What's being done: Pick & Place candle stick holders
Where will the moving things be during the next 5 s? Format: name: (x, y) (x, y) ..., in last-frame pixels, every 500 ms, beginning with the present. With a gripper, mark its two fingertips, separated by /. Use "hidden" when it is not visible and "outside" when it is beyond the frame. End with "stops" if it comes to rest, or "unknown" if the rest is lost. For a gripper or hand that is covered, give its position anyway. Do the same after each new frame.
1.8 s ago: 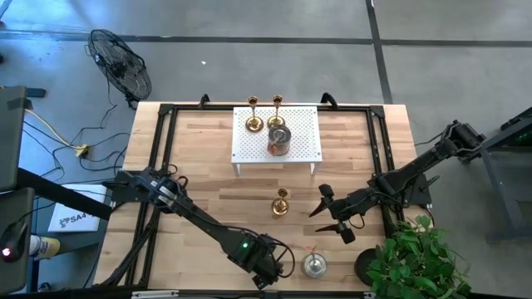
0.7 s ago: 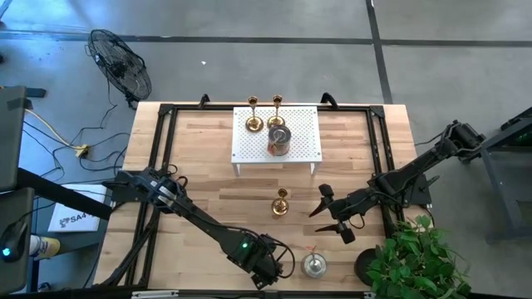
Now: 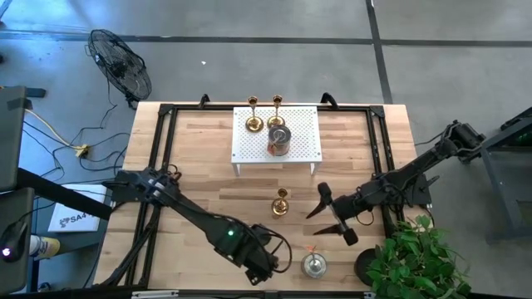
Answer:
robot's left gripper: (243, 245)/(255, 265) (239, 234)/(250, 256) stops
robot's right gripper: (313, 235)/(306, 220) (303, 203)/(303, 188) (303, 201)/(303, 185) (303, 197)/(305, 178) (304, 194)/(308, 176) (306, 196)/(310, 178) (305, 217)/(303, 198) (307, 225)/(301, 207) (307, 225)/(301, 206) stops

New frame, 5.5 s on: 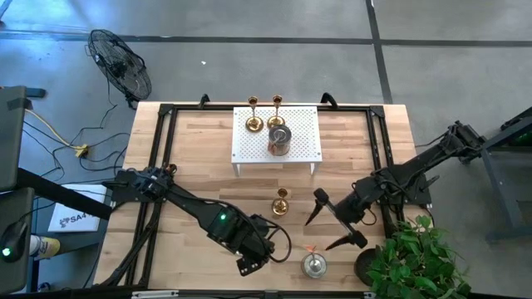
glass jar candle with metal lid: hidden hidden hidden hidden hidden (277, 216) (277, 215) (279, 213) (281, 199) (292, 166) (321, 132)
robot's left gripper: (241, 233)/(249, 256) (241, 233)/(250, 256) (250, 226)/(259, 249) (259, 209)/(267, 232) (266, 205)/(272, 228) (266, 205)/(272, 228) (266, 205)/(272, 228) (267, 206)/(273, 231) (266, 186)/(267, 217) (240, 157)/(238, 190) (221, 131)/(226, 163)
robot's right gripper: (324, 249)/(305, 225) (305, 226)/(297, 200) (300, 221)/(295, 195) (289, 218)/(287, 191) (283, 225)/(280, 198) (268, 235)/(263, 209) (267, 235)/(263, 211) (268, 235)/(264, 211) (279, 224)/(276, 199) (285, 177)/(290, 152) (307, 142)/(317, 119)

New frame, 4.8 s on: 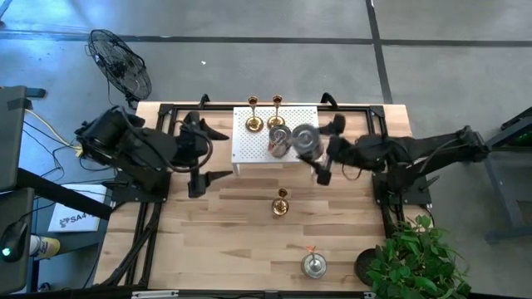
glass jar candle with metal lid: (307, 142) (344, 117) (351, 109) (327, 126) (317, 137) (310, 139) (308, 140) (312, 144) (311, 144) stops
robot's left gripper: (230, 138)/(234, 171) (207, 121)/(215, 151) (205, 125)/(216, 155) (209, 131)/(221, 159) (209, 130)/(222, 158) (210, 130)/(222, 159) (210, 132)/(222, 161) stops
robot's right gripper: (295, 157)/(302, 132) (331, 125)/(343, 102) (339, 118)/(351, 99) (313, 137)/(322, 120) (306, 145)/(315, 129) (299, 150)/(306, 134) (298, 152)/(305, 136) (298, 154)/(306, 137) (297, 153)/(304, 136) (295, 151)/(302, 133) (293, 148)/(300, 129)

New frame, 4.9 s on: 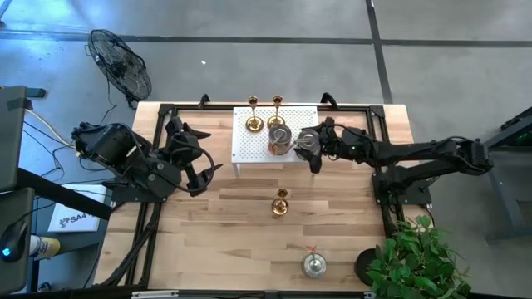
robot's left gripper: (212, 135)/(223, 164) (212, 136)/(223, 164) (211, 136)/(223, 164) (214, 143)/(223, 171) (218, 147)/(228, 174) (222, 156)/(231, 183) stops
robot's right gripper: (293, 148)/(300, 130) (291, 145)/(298, 126) (291, 140)/(298, 118) (305, 176)/(303, 148) (292, 210)/(291, 185) (279, 207)/(284, 184) (281, 205)/(288, 184) (281, 205)/(289, 183) (277, 203)/(284, 184) (277, 201)/(283, 186) (279, 196)/(281, 191)

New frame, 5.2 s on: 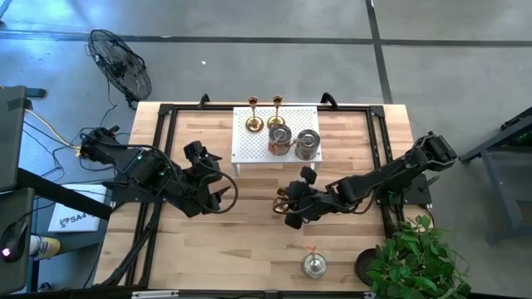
gold candlestick holder: (281, 203) (282, 197) (288, 186) (300, 164) (313, 115) (308, 103) (301, 106) (298, 111) (301, 115) stops
robot's left gripper: (223, 159)/(230, 186) (222, 159)/(230, 186) (239, 167)/(241, 197) (255, 166)/(251, 196) (256, 179)/(245, 209) (257, 186)/(244, 214) (257, 190)/(244, 217) stops
robot's right gripper: (279, 196)/(281, 191) (274, 203)/(275, 198) (288, 194)/(289, 188) (304, 171)/(307, 164) (317, 120)/(321, 113) (306, 97)/(309, 91) (296, 95)/(299, 90) (295, 98)/(297, 93) (301, 102)/(304, 98) stops

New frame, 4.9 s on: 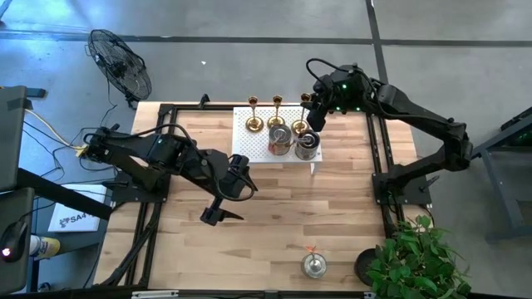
robot's left gripper: (257, 191)/(244, 219) (257, 191)/(244, 219) (257, 191)/(243, 219) (256, 191)/(243, 219) (255, 191)/(242, 218) (255, 191)/(241, 218) (255, 191)/(241, 218) (255, 191)/(241, 218) (255, 191)/(241, 218) (253, 181)/(243, 209) (252, 180)/(246, 208)
robot's right gripper: (301, 104)/(304, 100) (301, 105)/(303, 100) (301, 106)/(304, 102) (301, 107)/(303, 102) (298, 107)/(301, 102) (298, 110)/(302, 103) (297, 110)/(303, 100) (302, 113)/(309, 103) (313, 114)/(321, 103) (328, 140)/(333, 128) (325, 173)/(327, 158)

